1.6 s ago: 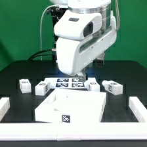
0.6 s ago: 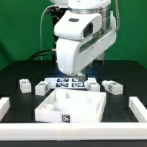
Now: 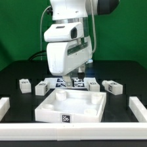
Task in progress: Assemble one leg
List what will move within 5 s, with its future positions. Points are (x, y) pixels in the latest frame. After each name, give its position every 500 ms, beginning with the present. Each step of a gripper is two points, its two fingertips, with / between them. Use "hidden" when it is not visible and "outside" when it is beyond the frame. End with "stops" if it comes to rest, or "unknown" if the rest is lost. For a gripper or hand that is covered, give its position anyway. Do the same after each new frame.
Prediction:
white square tabletop: (73, 107) (73, 107) (73, 107) (73, 107) (73, 107) (72, 108) (79, 108) (88, 109) (102, 112) (105, 112) (105, 112)
gripper: (70, 87)/(80, 80) (71, 88)/(79, 81) (76, 95)/(80, 87) (74, 102)/(79, 93) (75, 99)/(77, 96) (76, 98)/(76, 97) (77, 98)/(77, 98) (85, 99)/(85, 98) (97, 102)/(97, 101) (98, 102)/(98, 100) (98, 106)/(97, 97)

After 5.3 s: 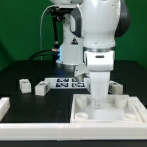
white table leg with tags: (113, 87) (113, 87) (113, 87) (113, 87) (113, 87) (113, 87) (113, 87) (113, 87) (113, 87) (112, 87) (115, 78)
gripper: (98, 107)/(97, 97) (98, 94)/(100, 87) (106, 82)/(112, 77) (105, 82)/(114, 77) (116, 79)/(127, 75) (114, 83)/(127, 77) (112, 87)/(124, 81) (110, 87)/(123, 81) (108, 89)/(121, 83) (112, 87)/(118, 85) (112, 87)/(118, 85)

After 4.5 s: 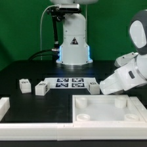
white table leg with tags: (112, 87) (115, 78) (118, 68) (119, 64) (119, 66) (116, 65) (124, 68) (131, 72) (135, 78) (135, 85) (136, 91)
gripper: (112, 87)/(118, 85) (112, 87)/(118, 85) (116, 72)/(122, 69) (120, 65)/(126, 63) (114, 63)/(121, 62) (109, 61)/(118, 60) (119, 64)/(128, 63) (129, 68)/(138, 67) (127, 76)/(136, 75) (133, 77)/(143, 76) (129, 84)/(139, 82)

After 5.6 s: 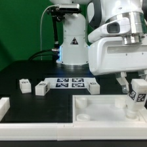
white table leg with tags: (137, 97) (136, 98) (135, 99) (135, 100) stops
gripper: (131, 92)/(141, 91) (130, 94)/(139, 93) (128, 97)/(138, 95) (125, 97)/(138, 96) (120, 98)/(142, 95) (120, 94)/(142, 92) (123, 96)/(144, 91) (124, 99)/(146, 92) (130, 97)/(143, 93) (131, 97)/(141, 94) (129, 95)/(142, 96)

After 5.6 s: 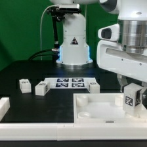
gripper: (128, 94)/(139, 98) (125, 93)/(143, 100) (120, 95)/outside (119, 98)/(145, 95) (125, 98)/(139, 95) (127, 97)/(140, 97) (130, 96)/(142, 99) (135, 96)/(143, 100) (128, 95)/outside (122, 98)/outside (123, 100)/outside

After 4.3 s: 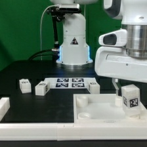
white table leg with tags: (131, 101) (131, 101) (135, 101) (136, 101) (135, 101) (134, 102) (133, 102) (133, 102) (133, 102) (132, 102) (133, 102)
gripper: (123, 97)/outside (122, 99)/outside (128, 100)/(145, 99) (130, 100)/(142, 99) (130, 99)/(142, 102) (132, 99)/(140, 103) (128, 98)/outside (121, 101)/outside (120, 102)/outside (124, 103)/(139, 101) (126, 102)/(139, 102)

